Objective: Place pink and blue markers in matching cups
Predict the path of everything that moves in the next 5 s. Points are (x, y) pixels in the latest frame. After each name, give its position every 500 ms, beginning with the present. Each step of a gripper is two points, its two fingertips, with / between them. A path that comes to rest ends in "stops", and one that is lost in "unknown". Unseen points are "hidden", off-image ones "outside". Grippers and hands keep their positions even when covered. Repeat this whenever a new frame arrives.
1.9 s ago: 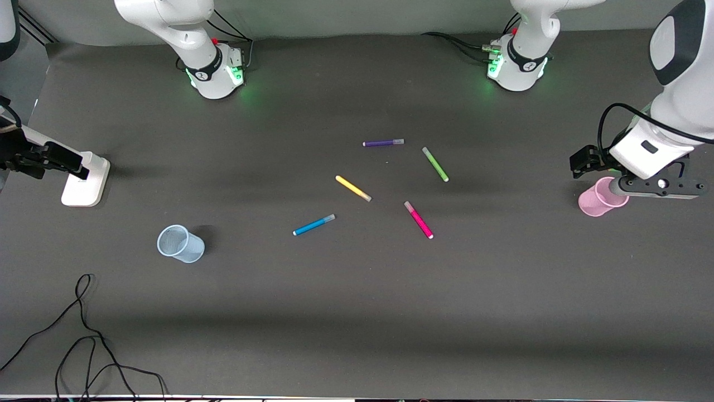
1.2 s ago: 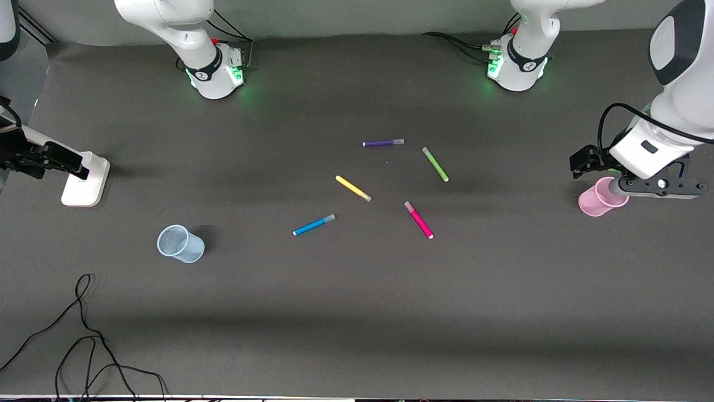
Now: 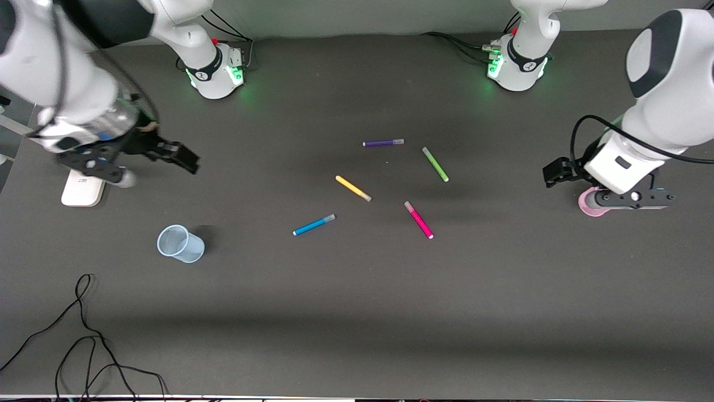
blue marker: (314, 226) (314, 226) (314, 226) (314, 226) (314, 226) (314, 226) (314, 226) (314, 226) (314, 226) (314, 225) (296, 222)
pink marker: (418, 220) (418, 220) (418, 220) (418, 220) (418, 220) (418, 220) (418, 220) (471, 215) (553, 207) (601, 197) (608, 192)
robot's left gripper: (549, 183)/(591, 183) (483, 199)/(522, 195) (428, 217)/(460, 207) (410, 225)/(433, 212) (410, 224)/(427, 214) (412, 223)/(423, 217) (416, 223)/(420, 220) (465, 209)/(471, 208) (573, 192)/(579, 194) (599, 193)/(604, 198) (612, 182)/(615, 187)
robot's right gripper: (159, 158)/(196, 171) (239, 153)/(264, 178) (271, 163)/(283, 196) (289, 163)/(299, 197) (311, 177)/(319, 208) (314, 193)/(321, 222) (315, 206)/(321, 232) (317, 207)/(323, 234) (320, 210)/(325, 232) (323, 219)/(325, 225) (323, 221)/(325, 225)

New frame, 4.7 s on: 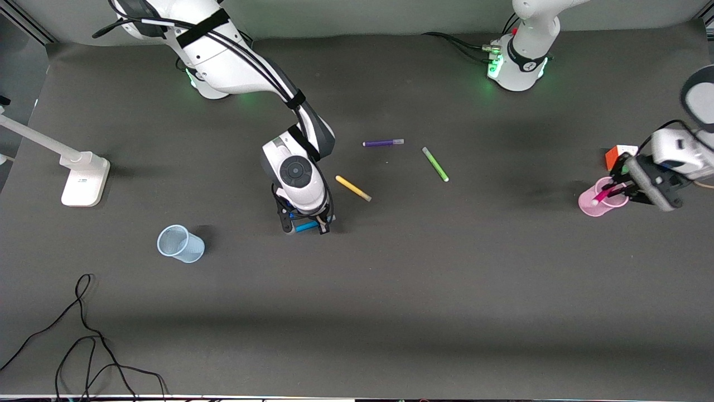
blue marker: (314, 224) (286, 220) (257, 215) (194, 209) (130, 203) (143, 195) (159, 209) (169, 217) (172, 221) (173, 225) (175, 231)
robot's left gripper: (605, 189)/(609, 194) (606, 182)/(608, 187) (604, 182)/(606, 188) (612, 175)/(626, 203) (636, 168)/(659, 198) (616, 162)/(652, 179) (575, 158)/(618, 162) (554, 147)/(598, 149) (554, 146)/(599, 148) (574, 147)/(619, 150) (575, 154)/(620, 157)
robot's right gripper: (323, 219)/(325, 224) (319, 218)/(320, 223) (267, 203)/(271, 208) (161, 198)/(167, 201) (122, 189)/(129, 189) (141, 183)/(147, 183) (154, 198)/(159, 199) (164, 206)/(169, 207) (168, 210)/(173, 211) (170, 213)/(175, 214) (162, 216)/(179, 218)

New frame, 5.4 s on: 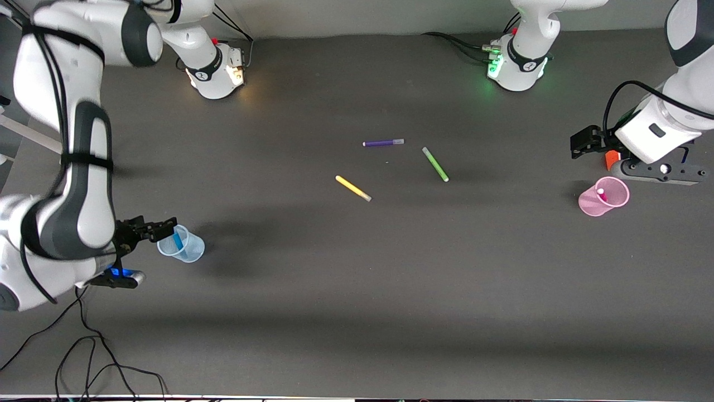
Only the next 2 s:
robot's right gripper: (144, 219)/(174, 220) (109, 209)/(144, 213) (101, 194)/(137, 199) (67, 185)/(104, 190) (59, 181)/(98, 184)

